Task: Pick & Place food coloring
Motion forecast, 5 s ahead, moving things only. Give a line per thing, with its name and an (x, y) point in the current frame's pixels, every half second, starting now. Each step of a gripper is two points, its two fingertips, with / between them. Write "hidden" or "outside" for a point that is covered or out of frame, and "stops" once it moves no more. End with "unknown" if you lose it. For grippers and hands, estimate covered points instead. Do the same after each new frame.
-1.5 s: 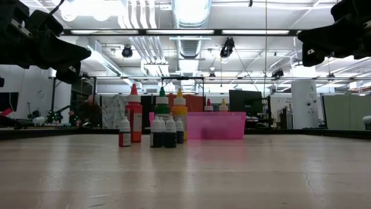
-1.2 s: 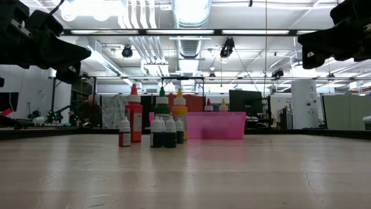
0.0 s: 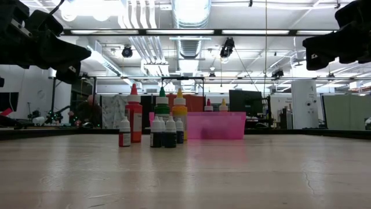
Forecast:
robot's left gripper: (88, 61)/(88, 61) (88, 61)/(88, 61) (88, 61)/(88, 61) (88, 61)/(88, 61) (88, 58)/(88, 58) (88, 27)/(88, 27) outside outside outside outside outside

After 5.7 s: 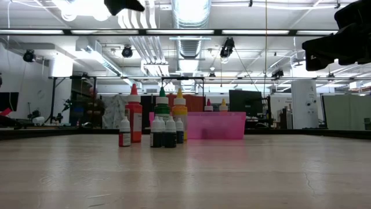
robot's left gripper: (141, 9)/outside (144, 37)/(143, 30) (141, 63)/(140, 58) (139, 85)/(137, 83) (139, 92)/(137, 90) (137, 94)/(135, 91) (139, 94)/(137, 91) (140, 95)/(139, 91) (144, 103)/(143, 100) (144, 106)/(143, 104) (143, 106)/(143, 105)

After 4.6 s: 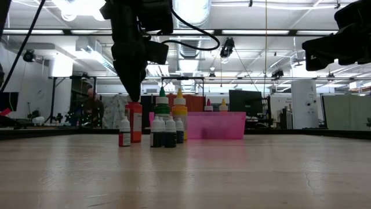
large red food coloring bottle: (134, 114) (134, 114) (129, 113) (137, 85) (141, 73) (148, 69) (154, 62) (161, 61) (164, 60) (166, 60) (172, 69)
robot's left gripper: (143, 106)/(143, 104) (143, 106)/(142, 105) (138, 105)/(138, 104) (140, 76)/(140, 74) (146, 67)/(146, 65) (150, 66)/(150, 64) (153, 56)/(154, 55) (157, 57)/(158, 55) (162, 54)/(164, 52) (162, 55)/(163, 54) (168, 64)/(169, 63)

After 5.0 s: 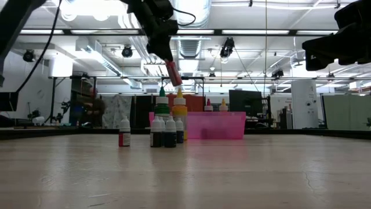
large red food coloring bottle: (172, 69) (184, 80) (187, 92) (189, 105) (191, 113) (191, 116) stops
robot's left gripper: (168, 64)/(169, 63) (182, 76)/(183, 75) (188, 87)/(189, 86) (189, 99)/(191, 98) (190, 106)/(190, 106) (192, 107)/(193, 108) stops

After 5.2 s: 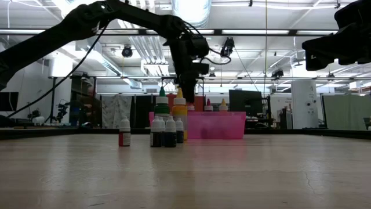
robot's left gripper: (190, 103)/(192, 104) (185, 85)/(187, 84) (180, 66)/(184, 63) (177, 50)/(180, 44) (171, 41)/(172, 33) (170, 37)/(171, 28) (154, 32)/(155, 24) (146, 44)/(147, 37) (155, 64)/(157, 58) (158, 76)/(159, 70) (162, 81)/(161, 75)

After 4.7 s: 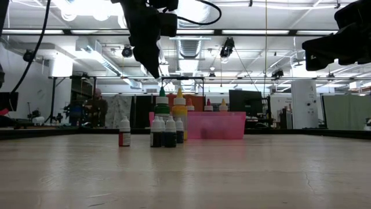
large green food coloring bottle: (162, 115) (162, 115) (162, 115) (162, 115) (162, 115) (162, 114) (166, 85) (165, 87) (164, 88) (162, 89) (161, 91)
robot's left gripper: (160, 77)/(160, 69) (163, 86)/(162, 80) (167, 98)/(166, 94) (169, 104)/(169, 101) (169, 104)/(169, 102) (168, 102)/(168, 101) (168, 78)/(169, 76) (167, 79)/(167, 78) (163, 82)/(164, 80) (160, 84)/(162, 83) (161, 84)/(162, 83)

